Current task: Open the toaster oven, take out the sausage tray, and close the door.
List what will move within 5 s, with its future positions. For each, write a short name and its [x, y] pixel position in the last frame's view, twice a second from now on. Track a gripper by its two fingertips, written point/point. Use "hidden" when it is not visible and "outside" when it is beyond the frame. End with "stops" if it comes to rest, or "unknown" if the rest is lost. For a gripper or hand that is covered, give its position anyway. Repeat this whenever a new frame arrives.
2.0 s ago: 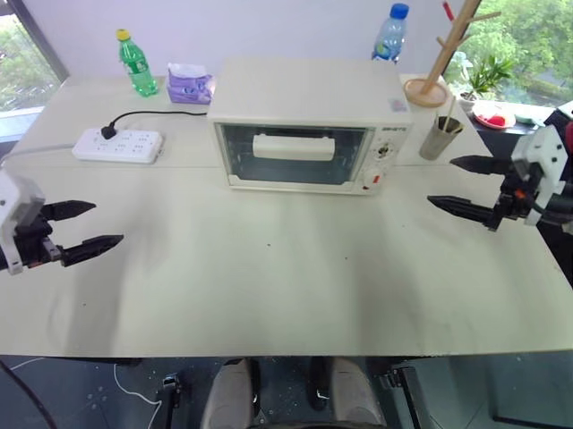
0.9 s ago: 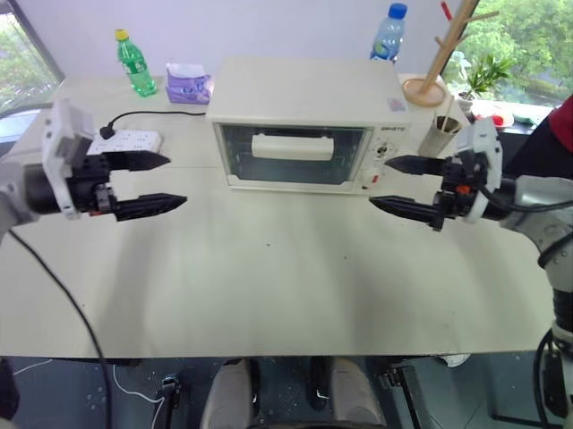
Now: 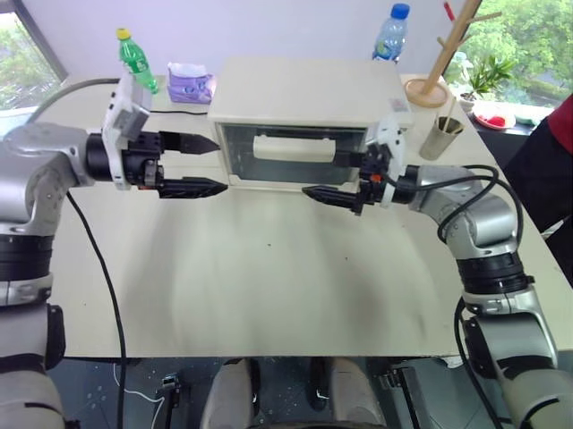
glass oven door with white handle: [293, 156] [291, 168] [288, 174] [297, 181] [295, 200] [294, 220] [289, 222] [289, 220] [285, 219] stops
left gripper: [220, 147]/[228, 187] [236, 123]/[248, 160] [251, 147]/[253, 154] [251, 165]/[252, 170] [249, 189]/[253, 200] [249, 214]/[254, 234] [243, 206]/[253, 237] [209, 158]/[222, 189] [219, 153]/[232, 182] [227, 150]/[241, 177] [230, 151]/[244, 177]
right gripper: [316, 156]/[302, 189] [311, 175]/[295, 210] [307, 185]/[290, 218] [321, 198]/[305, 232] [367, 189]/[348, 220] [397, 166]/[378, 195] [389, 166]/[369, 196] [340, 148]/[319, 187] [303, 144]/[294, 167] [278, 140]/[278, 153] [278, 142]/[278, 147]

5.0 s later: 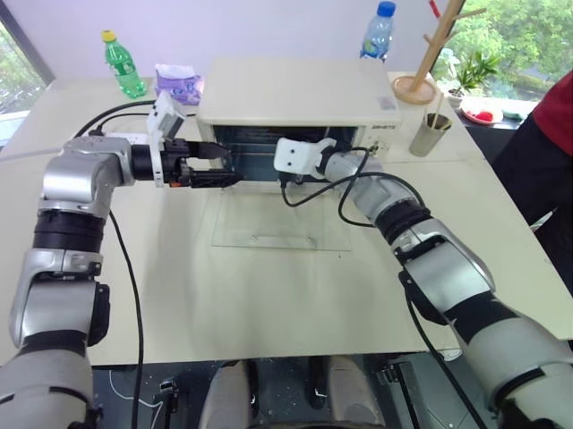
glass oven door with white handle: [282, 219] [283, 218] [279, 215] [283, 216] [292, 216] [295, 216] [295, 216] [286, 216] stops
ridged metal baking tray: [284, 131] [286, 131] [281, 139] [284, 147] [294, 156] [300, 166] [304, 181] [302, 198] [276, 226] [265, 230] [249, 229]
red sausage on a stick: hidden hidden [299, 128] [304, 137] [313, 145] [317, 154] [320, 165] [319, 182] [290, 204] [282, 207] [277, 210]
red sausage on a stick: hidden hidden hidden [299, 129] [307, 137] [310, 145] [312, 157] [307, 172] [277, 196] [270, 200] [264, 204]
left gripper: [230, 151]/[244, 177] [229, 148]/[243, 174] [226, 144]/[240, 169] [228, 145]/[241, 169] [232, 147]/[244, 170] [234, 147]/[245, 171] [232, 157]/[241, 176] [219, 203]/[215, 207] [237, 226]/[224, 239] [250, 239]/[240, 248] [235, 243]/[232, 248]
right gripper: [278, 142]/[278, 147] [278, 143]/[278, 147] [282, 151]/[282, 155] [285, 163]/[286, 167] [295, 175]/[297, 181] [300, 186]/[303, 191] [307, 201]/[311, 206] [311, 218]/[315, 224] [290, 241]/[295, 245] [283, 244]/[288, 249] [303, 237]/[305, 247]

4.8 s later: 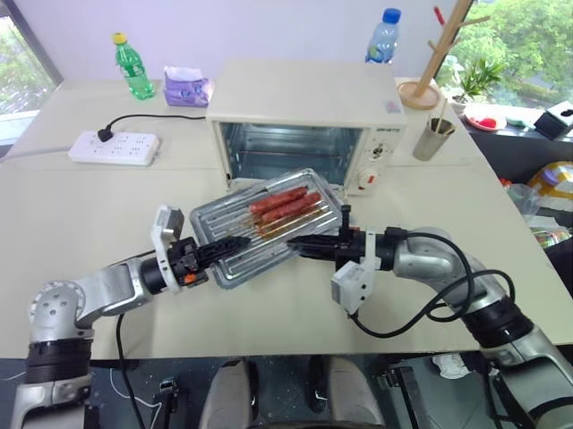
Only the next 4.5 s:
glass oven door with white handle: [283, 216] [283, 216] [283, 216] [285, 190] [292, 157] [298, 155] [297, 155] [297, 155] [293, 155] [287, 155]
ridged metal baking tray: [268, 227] [220, 232] [173, 238] [117, 240] [102, 234] [154, 234] [226, 244] [276, 246] [286, 244] [281, 246]
red sausage on a stick: [291, 207] [256, 214] [222, 221] [170, 217] [157, 210] [211, 226] [274, 252] [313, 265] [318, 266] [312, 265]
red sausage on a stick: [278, 199] [243, 212] [207, 225] [155, 224] [140, 218] [195, 227] [261, 247] [303, 256] [311, 255] [306, 256]
left gripper: [251, 240]/[247, 245] [212, 248]/[210, 253] [174, 256]/[174, 261] [123, 260]/[125, 265] [110, 254]/[112, 259] [151, 249]/[150, 255] [206, 254]/[203, 259] [252, 251]/[247, 254] [256, 241]/[248, 244] [237, 242]/[230, 235]
right gripper: [286, 241]/[292, 248] [327, 232]/[326, 245] [368, 222]/[359, 243] [365, 203]/[354, 222] [350, 184]/[337, 203] [366, 206]/[353, 237] [397, 213]/[381, 252] [420, 225]/[399, 265] [422, 229]/[397, 267] [415, 224]/[389, 261]

